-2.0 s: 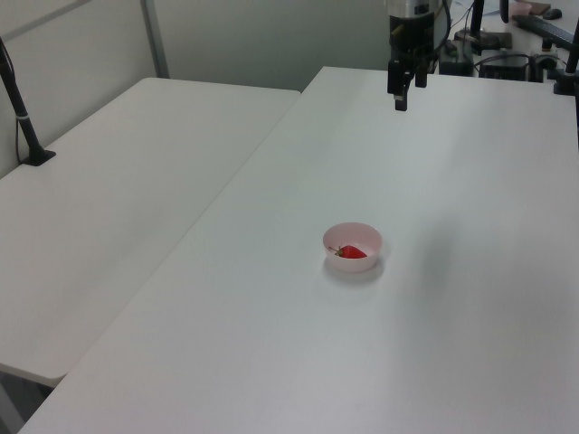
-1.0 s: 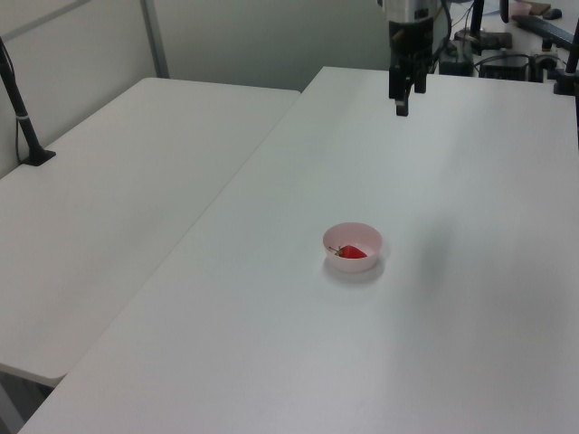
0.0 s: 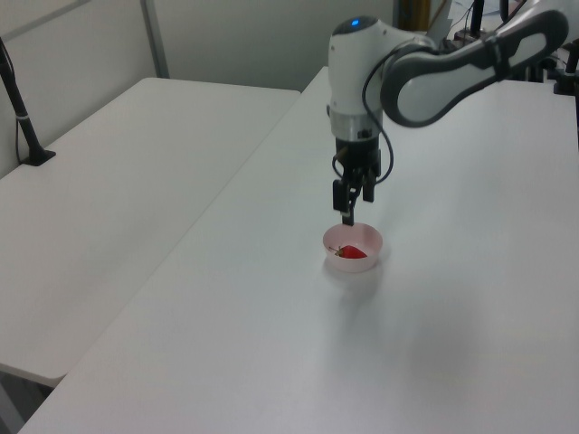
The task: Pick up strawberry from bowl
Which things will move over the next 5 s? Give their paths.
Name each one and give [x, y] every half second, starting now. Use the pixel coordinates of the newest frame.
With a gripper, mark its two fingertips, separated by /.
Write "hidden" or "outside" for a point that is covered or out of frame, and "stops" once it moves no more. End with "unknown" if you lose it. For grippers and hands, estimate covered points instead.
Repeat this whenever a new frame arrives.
gripper: [367, 203]/[348, 225] [364, 230]/[346, 251] [358, 240]/[341, 260] [356, 244]/[344, 259] [358, 231]/[346, 245] [364, 215]/[349, 231] [361, 226]/[343, 246] [365, 237]/[347, 260] [366, 241]/[349, 262] [358, 240]/[347, 254] [356, 220]/[344, 233]

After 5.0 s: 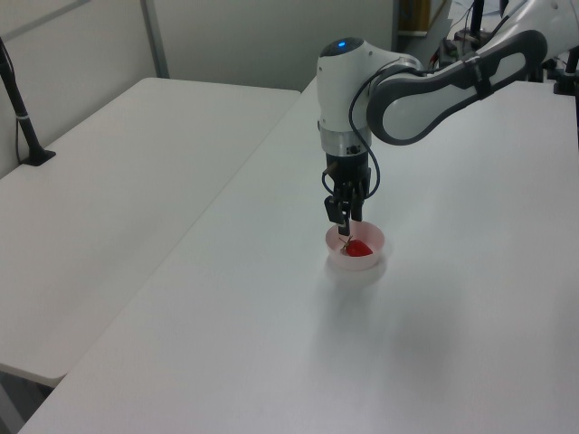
red strawberry: [357, 249] [357, 249] [357, 248] [358, 248] [358, 249] [358, 249] [358, 249] [362, 248] [363, 237] [366, 211] [377, 177]
gripper: [356, 220]/[344, 234] [360, 227]/[340, 250] [361, 235]/[342, 260] [361, 245]/[348, 262] [358, 239]/[345, 256] [358, 224]/[343, 242] [364, 236]/[347, 258] [359, 247]/[350, 258] [357, 237]/[349, 248] [361, 210]/[353, 220] [375, 164]/[370, 175]

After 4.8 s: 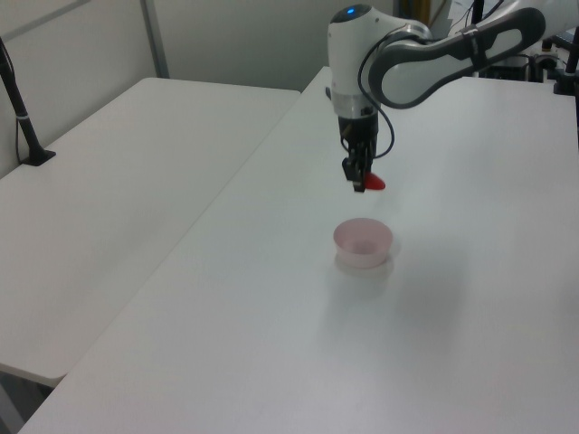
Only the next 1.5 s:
red strawberry: [372, 182] [385, 170] stops
gripper: [366, 181]/[360, 192] [386, 157]/[380, 169] [390, 143]/[379, 165] [403, 93]/[388, 116]

